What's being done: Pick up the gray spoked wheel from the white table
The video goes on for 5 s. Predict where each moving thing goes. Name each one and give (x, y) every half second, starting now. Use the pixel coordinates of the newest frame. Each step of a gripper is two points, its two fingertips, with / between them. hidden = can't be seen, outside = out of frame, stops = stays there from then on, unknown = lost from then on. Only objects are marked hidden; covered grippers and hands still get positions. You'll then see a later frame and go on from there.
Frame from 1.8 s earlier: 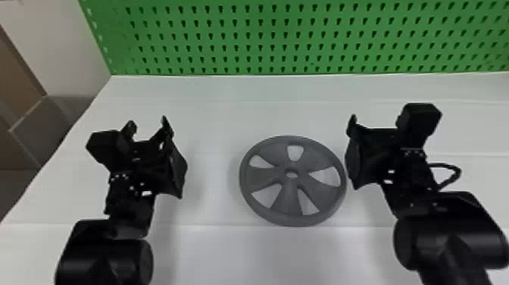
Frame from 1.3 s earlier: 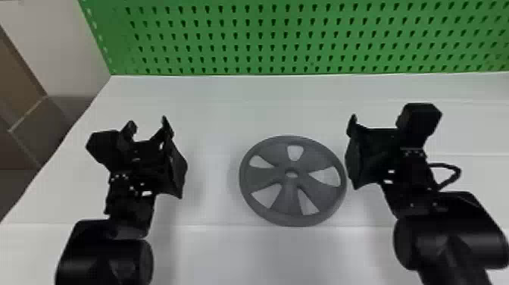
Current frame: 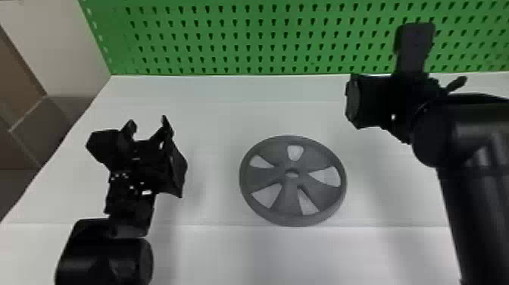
robot's left gripper: (139, 121)/(167, 117) (139, 120)/(168, 117) (143, 120)/(172, 117) (147, 117)/(177, 115) (150, 113)/(179, 112) (154, 110)/(184, 111) (155, 110)/(184, 110) stops
robot's right gripper: (355, 86)/(398, 86) (343, 94)/(384, 92) (339, 105)/(379, 103) (340, 126)/(377, 124) (341, 147)/(378, 144) (348, 156)/(386, 152) (348, 160)/(386, 156) (346, 163)/(383, 159) (335, 161)/(373, 157) (324, 161)/(360, 157) (324, 162)/(361, 159)

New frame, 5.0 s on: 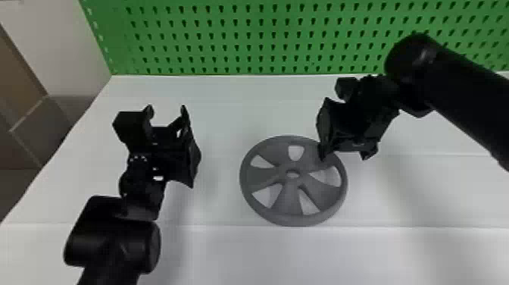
robot's right gripper: (324, 162)/(361, 159) (325, 161)/(362, 158) (327, 162)/(364, 161) (330, 165)/(367, 166) (332, 170)/(369, 171) (326, 178)/(362, 179) (325, 182)/(361, 181) (327, 179)/(362, 179) (327, 178)/(362, 178) (331, 179)/(355, 178) (332, 178)/(354, 178)

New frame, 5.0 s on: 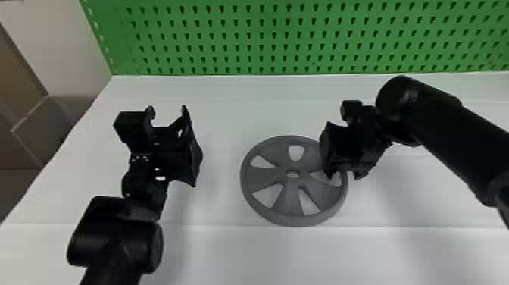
gray spoked wheel: (293, 180) (293, 181) (293, 182) (294, 182) (295, 179) (294, 168) (296, 151) (297, 137) (299, 131) (296, 113) (293, 95)
robot's left gripper: (158, 108)/(187, 108) (158, 108)/(187, 107) (158, 107)/(187, 107) (159, 108)/(188, 107) (158, 107)/(187, 107) (157, 109)/(186, 109) (155, 111)/(184, 110) (152, 110)/(181, 110) (151, 110)/(180, 109) (149, 111)/(179, 110) (137, 112)/(167, 110)
robot's right gripper: (332, 178)/(354, 178) (336, 179)/(351, 179) (342, 181)/(345, 181) (343, 180)/(347, 180) (343, 179)/(347, 179) (342, 166)/(346, 166) (346, 148)/(350, 148) (348, 134)/(352, 133) (350, 127)/(354, 127) (352, 119)/(355, 119) (349, 93)/(352, 93)

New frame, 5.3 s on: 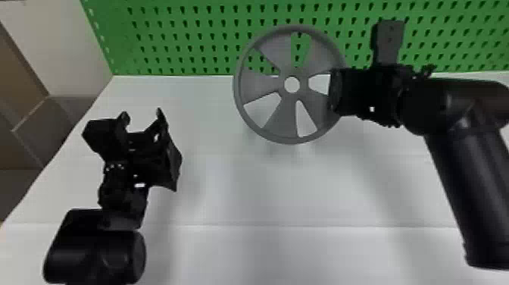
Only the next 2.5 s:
gray spoked wheel: (291, 84) (304, 76) (313, 82) (316, 89) (318, 95) (320, 100)
robot's left gripper: (132, 113)/(162, 110) (132, 114)/(162, 111) (135, 116)/(165, 113) (142, 121)/(171, 118) (145, 124)/(174, 121) (146, 123)/(175, 121)
robot's right gripper: (345, 88)/(349, 88) (359, 82)/(363, 82) (371, 93)/(375, 93) (374, 102)/(378, 102) (379, 108)/(384, 109) (379, 109)/(383, 110)

